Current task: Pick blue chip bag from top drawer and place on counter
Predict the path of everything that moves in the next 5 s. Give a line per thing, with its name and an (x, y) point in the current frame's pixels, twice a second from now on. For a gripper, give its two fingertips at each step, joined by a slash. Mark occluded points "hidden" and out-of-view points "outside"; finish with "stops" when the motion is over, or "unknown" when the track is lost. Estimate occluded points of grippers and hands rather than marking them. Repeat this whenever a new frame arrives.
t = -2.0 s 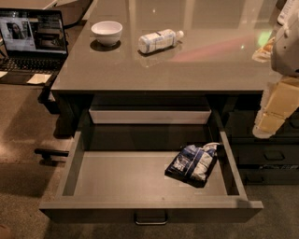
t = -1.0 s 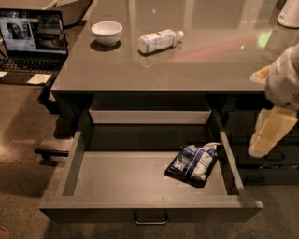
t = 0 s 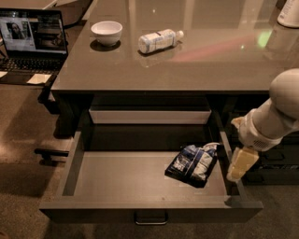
blue chip bag: (192, 164) (192, 164) (192, 164) (192, 164) (192, 163) (192, 161) (195, 158) (204, 142) (210, 123) (212, 102) (217, 76)
robot gripper: (232, 179)/(233, 122) (218, 182)/(219, 129) (206, 182)/(207, 131) (203, 182)/(202, 133) (199, 180)/(199, 141) (196, 177)/(198, 147) (199, 171)/(201, 147) (210, 156)/(211, 131) (216, 137)/(218, 112) (218, 116)/(221, 92) (221, 91)/(223, 68)

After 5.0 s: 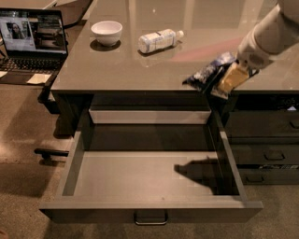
blue chip bag: (217, 76) (216, 74) (214, 73) (211, 71) (203, 67) (195, 64) (184, 61) (178, 60) (172, 58) (170, 57) (168, 56)
robot gripper: (221, 91)/(223, 68) (216, 87)/(219, 67) (211, 84)/(214, 66) (205, 80)/(208, 64) (196, 75)/(200, 60) (188, 71)/(191, 56) (178, 68)/(181, 53) (173, 67)/(176, 52) (168, 65)/(171, 51) (165, 66)/(171, 50) (160, 70)/(175, 47)

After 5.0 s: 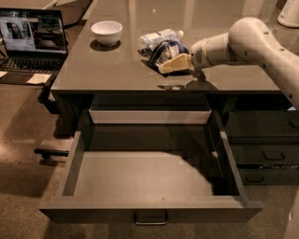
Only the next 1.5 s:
robot gripper: (160, 70)/(175, 47) (161, 69)/(176, 47) (175, 59)/(192, 44) (188, 49)/(206, 41)

